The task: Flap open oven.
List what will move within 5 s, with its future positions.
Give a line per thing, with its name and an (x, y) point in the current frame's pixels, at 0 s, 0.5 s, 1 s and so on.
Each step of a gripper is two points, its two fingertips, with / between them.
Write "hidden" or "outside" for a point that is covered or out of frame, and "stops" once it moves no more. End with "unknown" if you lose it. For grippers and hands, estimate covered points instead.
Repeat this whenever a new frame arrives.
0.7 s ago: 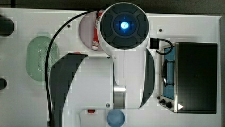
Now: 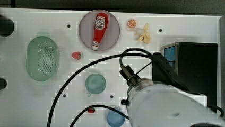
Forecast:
blue oven door with black handle: (169, 72) (169, 72) (169, 72) (169, 72) (169, 72) (169, 72) (169, 72) (168, 72) (160, 72) (153, 72) (149, 72)
gripper: (143, 95)/(129, 75) (140, 85)/(135, 78) (161, 91)/(154, 86) (189, 82)/(182, 79) (180, 77)/(174, 76) (174, 76)/(168, 76) (175, 77)/(169, 76) (170, 76)/(164, 76) (156, 73)/(151, 73) (140, 73)/(136, 74) (137, 74)/(133, 75)

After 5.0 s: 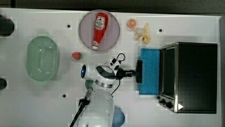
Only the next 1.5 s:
gripper: (137, 75)/(133, 75) (135, 72)/(132, 73) (127, 65)/(123, 63) (123, 58)/(119, 52)

